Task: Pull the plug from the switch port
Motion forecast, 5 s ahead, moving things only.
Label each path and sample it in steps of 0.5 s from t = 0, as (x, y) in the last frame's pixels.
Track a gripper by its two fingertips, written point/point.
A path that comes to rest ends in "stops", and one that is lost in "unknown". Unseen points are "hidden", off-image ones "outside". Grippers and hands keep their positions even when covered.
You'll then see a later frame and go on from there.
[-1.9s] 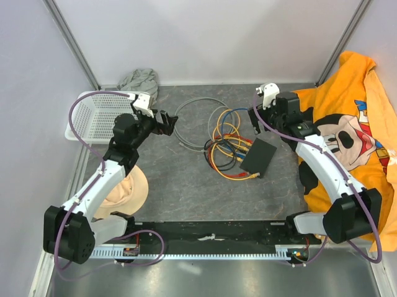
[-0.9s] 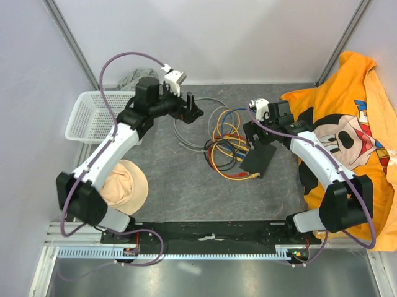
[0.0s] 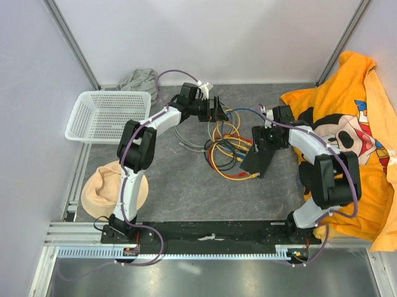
black network switch: (258, 158) (258, 158) (254, 154) (244, 148) (237, 146) (236, 146) (236, 146) (236, 146) (236, 146) (236, 147) (238, 150)
red ethernet cable: (229, 156) (229, 156) (225, 154) (217, 153) (212, 155) (211, 155) (211, 155) (211, 155) (211, 155) (212, 158) (215, 164)
yellow ethernet cable: (234, 157) (234, 157) (231, 156) (225, 156) (220, 157) (219, 157) (219, 157) (219, 157) (219, 157) (220, 160) (223, 164)
yellow ethernet cable: (230, 136) (230, 136) (226, 134) (215, 135) (207, 137) (204, 138) (204, 139) (204, 139) (204, 139) (204, 142) (204, 147)
blue ethernet cable: (237, 131) (237, 131) (233, 129) (221, 128) (210, 130) (208, 130) (208, 130) (208, 130) (208, 130) (208, 133) (206, 139)
black ethernet cable: (223, 155) (223, 155) (219, 153) (210, 155) (203, 158) (202, 159) (202, 159) (202, 159) (202, 159) (204, 163) (206, 169)
grey ethernet cable: (201, 124) (201, 124) (200, 125) (193, 130) (185, 134) (183, 135) stops
robot's left gripper: (217, 121)/(228, 119) (217, 120)/(228, 121) (211, 125)/(223, 125) (202, 132)/(215, 133) (188, 147)/(202, 150) (173, 135)/(190, 137) (196, 86)/(208, 93) (212, 109)/(219, 113) (213, 126)/(222, 129) (207, 138)/(216, 139) (205, 149)/(213, 151)
robot's right gripper: (254, 151)/(271, 149) (258, 151)/(276, 152) (256, 150)/(274, 152) (239, 142)/(255, 140) (230, 141)/(245, 138) (236, 130)/(253, 127) (237, 123)/(255, 120) (235, 131)/(252, 127) (233, 138)/(249, 136) (233, 141)/(249, 139) (233, 143)/(249, 141)

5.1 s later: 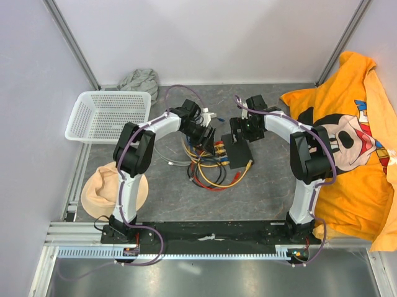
robot's left gripper: (206, 152)/(215, 154) (210, 133)/(220, 137) (216, 129)/(224, 132) (213, 131)/(223, 134) (215, 137)/(223, 139) (213, 136)/(221, 139) (214, 138)/(222, 140) (217, 136)/(225, 137) (219, 139)/(224, 139) stops
robot's right gripper: (233, 143)/(249, 141) (233, 140)/(249, 137) (233, 140)/(249, 137) (235, 148)/(251, 144) (235, 148)/(251, 144) (234, 148)/(250, 144) (234, 148)/(250, 144) (236, 153)/(252, 149) stops

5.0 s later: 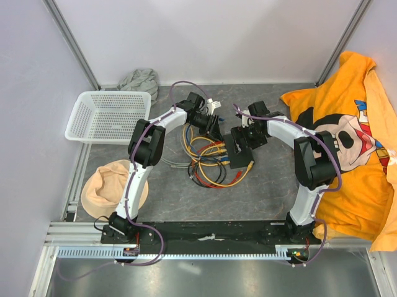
robot's right gripper: (236, 153)/(251, 148) (235, 153)/(251, 148) (235, 153)/(251, 148) (235, 153)/(250, 148) (234, 153)/(250, 147) (231, 150)/(247, 143) (227, 150)/(240, 142) (233, 146)/(233, 146) stops

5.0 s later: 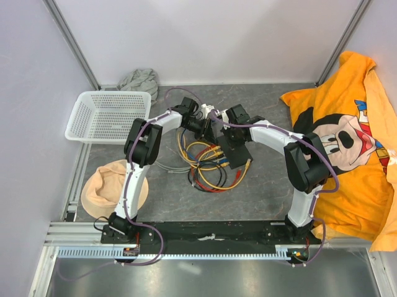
red ethernet cable: (215, 168) (215, 170) (212, 166) (209, 163) (210, 161) (214, 167) (214, 167) (214, 167) (213, 168) (209, 169) (182, 172)
robot's left gripper: (215, 145)/(216, 145) (212, 148)/(212, 148) (205, 139)/(205, 139) (190, 133)/(190, 133) (174, 126)/(177, 129) (177, 133)/(183, 137) (190, 172)/(196, 174) (191, 175)/(197, 175) (190, 175)/(196, 175) (191, 175)/(191, 175) (162, 168)/(162, 168)
robot's right gripper: (232, 148)/(232, 148) (222, 149)/(228, 145) (221, 150)/(227, 145) (222, 148)/(228, 143) (221, 148)/(228, 143) (221, 148)/(228, 143) (221, 147)/(228, 142) (221, 147)/(228, 142) (220, 146)/(227, 141) stops

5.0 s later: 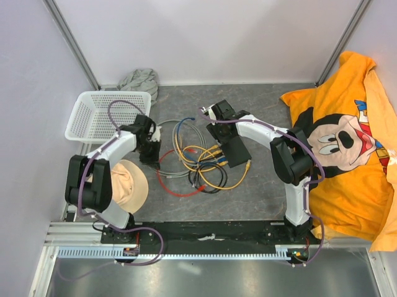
red ethernet cable: (180, 173) (163, 165) stops
robot's left gripper: (159, 168)/(159, 168) (137, 156)/(143, 155) (170, 93)/(178, 95) (210, 114)/(215, 114) (218, 125)/(222, 125) (216, 139)/(219, 139) (219, 147)/(223, 147) (221, 147)/(225, 146) stops
robot's right gripper: (219, 144)/(226, 139) (219, 143)/(226, 138) (219, 143)/(227, 137) (227, 142)/(237, 136) (237, 152)/(243, 149) (239, 151)/(245, 148) (238, 151)/(245, 148) (238, 151)/(245, 148) (238, 151)/(244, 147) (238, 151)/(244, 147) (229, 154)/(241, 147)

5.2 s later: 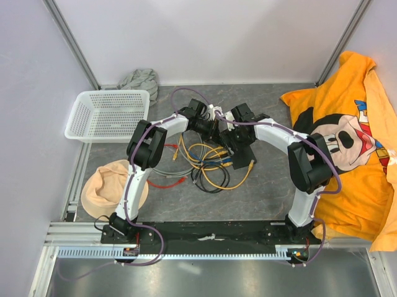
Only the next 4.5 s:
yellow ethernet cable: (226, 168) (226, 168) (225, 170) (220, 167) (209, 156) (200, 157) (204, 158) (205, 158) (188, 163) (166, 163)
robot's left gripper: (224, 146)/(224, 146) (224, 146)/(224, 146) (217, 148)/(217, 148) (215, 148)/(216, 148) (201, 130)/(202, 130) (180, 129)/(185, 130) (170, 153)/(179, 152) (179, 158)/(182, 158) (162, 159)/(162, 159) (141, 160)/(141, 160)

